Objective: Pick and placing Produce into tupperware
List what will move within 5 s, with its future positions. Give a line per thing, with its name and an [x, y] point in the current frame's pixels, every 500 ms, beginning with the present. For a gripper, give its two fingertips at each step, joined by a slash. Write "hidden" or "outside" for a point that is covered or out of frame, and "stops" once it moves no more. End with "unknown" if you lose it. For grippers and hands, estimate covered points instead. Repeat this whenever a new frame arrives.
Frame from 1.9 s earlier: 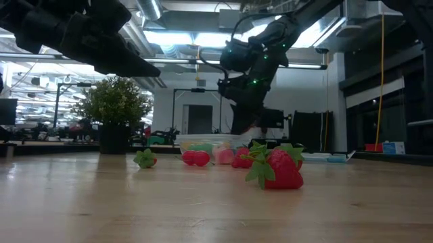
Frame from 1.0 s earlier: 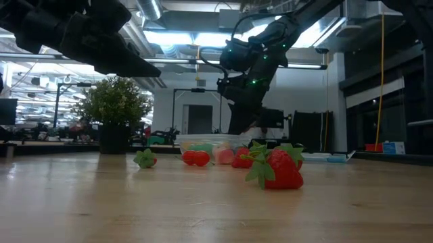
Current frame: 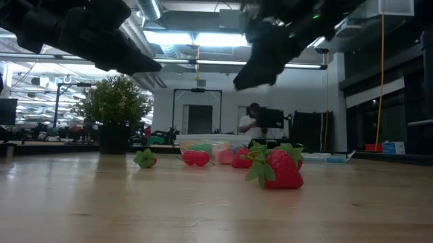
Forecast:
robot's left gripper: [161, 68]/[160, 67] [164, 46]/[163, 44] [196, 66]/[194, 64] [202, 64]/[193, 63] [169, 89]/[151, 92] [148, 140]/[125, 148] [143, 151]/[123, 157] [150, 152]/[133, 157] [143, 169]/[128, 173] [137, 171]/[134, 172] [147, 167]/[147, 167]
robot's right gripper: [236, 82]/[237, 87] [277, 45]/[273, 55] [294, 45]/[288, 55] [319, 16]/[308, 30] [327, 5]/[314, 22] stops

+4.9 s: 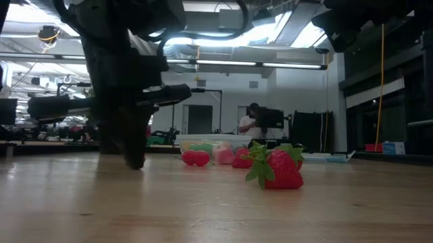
small red strawberry with green leaves: hidden [151, 133] [155, 107] [160, 74] [167, 69] [176, 82] [190, 97] [197, 103] [207, 115] [207, 127] [205, 135]
robot's left gripper: [141, 170]/[141, 170] [165, 134]/[165, 134] [168, 80]/[168, 80] [175, 39]/[175, 39] [165, 29]/[165, 29] [185, 65]/[185, 65] [199, 83]/[199, 83] [203, 91]/[203, 91] [221, 106]/[221, 106] [216, 121]/[216, 121] [213, 130]/[213, 130]
robot's right gripper: [327, 4]/[314, 21] [327, 7]/[315, 24] [324, 19]/[312, 34] [319, 8]/[306, 23] [318, 3]/[305, 19] [318, 1]/[305, 17] [318, 2]/[305, 17] [318, 2]/[305, 17] [318, 3]/[305, 18] [319, 8]/[306, 22] [320, 8]/[306, 22]

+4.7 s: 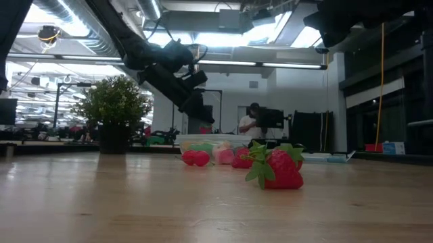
small red strawberry with green leaves: [204, 130] [205, 138] hidden hidden hidden hidden hidden hidden hidden hidden hidden
robot's left gripper: [213, 122]/[213, 122] [214, 134]/[214, 134] [215, 134]/[215, 134] [214, 133]/[215, 134] [219, 104]/[219, 104] [209, 78]/[208, 77] [192, 56]/[192, 56] [167, 38]/[165, 37] [160, 45]/[157, 43] [149, 47]/[147, 46] [142, 45]/[142, 44]
robot's right gripper: [320, 8]/[306, 22] [320, 8]/[306, 22] [320, 8]/[306, 22] [320, 8]/[306, 22] [320, 8]/[306, 22] [319, 8]/[306, 21] [319, 7]/[306, 22] [311, 17]/[301, 32] [291, 44]/[282, 55] [300, 75]/[283, 92] [292, 95]/[273, 114]

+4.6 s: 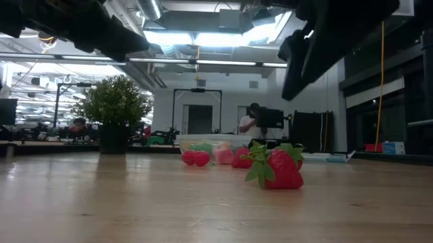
large red strawberry with green stem: [277, 169] [277, 169] [277, 169] [277, 169] [275, 166] [268, 150] [263, 127] [267, 80] [271, 32] [268, 19] [261, 29]
robot's left gripper: [148, 47]/[146, 46] [141, 44]/[141, 43] [141, 43]/[140, 42] [142, 44]/[139, 42] [141, 44]/[139, 43] [140, 45]/[139, 45] [137, 47]/[135, 46] [139, 42]/[137, 40] [141, 23]/[140, 23] [143, 2]/outside [169, 29]/[166, 26]
robot's right gripper: [308, 80]/[288, 98] [292, 110]/[274, 125] [290, 154]/[274, 159] [287, 183]/[273, 180] [273, 185]/[266, 180] [272, 184]/[267, 182] [253, 143]/[250, 146] [237, 65]/[238, 73] [253, 7]/[248, 24] [268, 3]/[260, 18] [259, 18]/[253, 31]

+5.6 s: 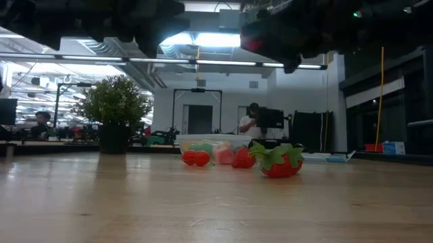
large red strawberry with green stem: [253, 41] [216, 44] [206, 46] [206, 45] [207, 45] [201, 41] [190, 46] [189, 62] [191, 77] [201, 99] [209, 107]
robot's left gripper: [190, 23]/[184, 10] [206, 29]/[200, 17] [216, 30]/[211, 18] [215, 26]/[214, 26] [215, 26]/[215, 26] [208, 23]/[208, 23] [196, 33]/[196, 33] [198, 48]/[198, 48] [200, 63]/[200, 63] [210, 89]/[210, 89] [217, 99]/[217, 99]
robot's right gripper: [242, 32]/[241, 43] [202, 31]/[202, 42] [198, 40]/[198, 49] [198, 38]/[198, 48] [198, 37]/[198, 48] [197, 24]/[198, 58] [200, 35]/[199, 61] [250, 5]/[239, 39] [256, 29]/[254, 52] [251, 40]/[253, 59] [251, 47]/[253, 64]

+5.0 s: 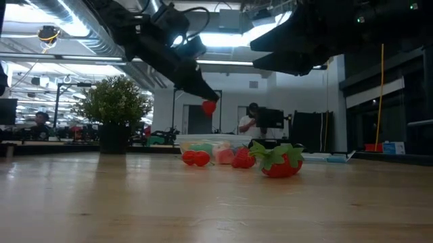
large red strawberry with green stem: [209, 107] [204, 115] [199, 131] [196, 141] [197, 143] stops
robot's left gripper: [217, 99]/[217, 99] [212, 103]/[212, 103] [212, 122]/[212, 122] [200, 138]/[200, 138] [203, 136]/[203, 137] [203, 134]/[202, 136] [209, 101]/[209, 101] [215, 69]/[214, 64] [204, 49]/[200, 42] [184, 43]/[181, 36] [176, 37]/[171, 28]
robot's right gripper: [251, 47]/[253, 64] [250, 48]/[253, 67] [249, 52]/[253, 71] [250, 55]/[254, 73] [250, 55]/[254, 73] [250, 55]/[254, 73] [251, 61]/[255, 76] [251, 61]/[255, 77] [250, 58]/[254, 75] [249, 54]/[254, 73] [248, 49]/[251, 69]

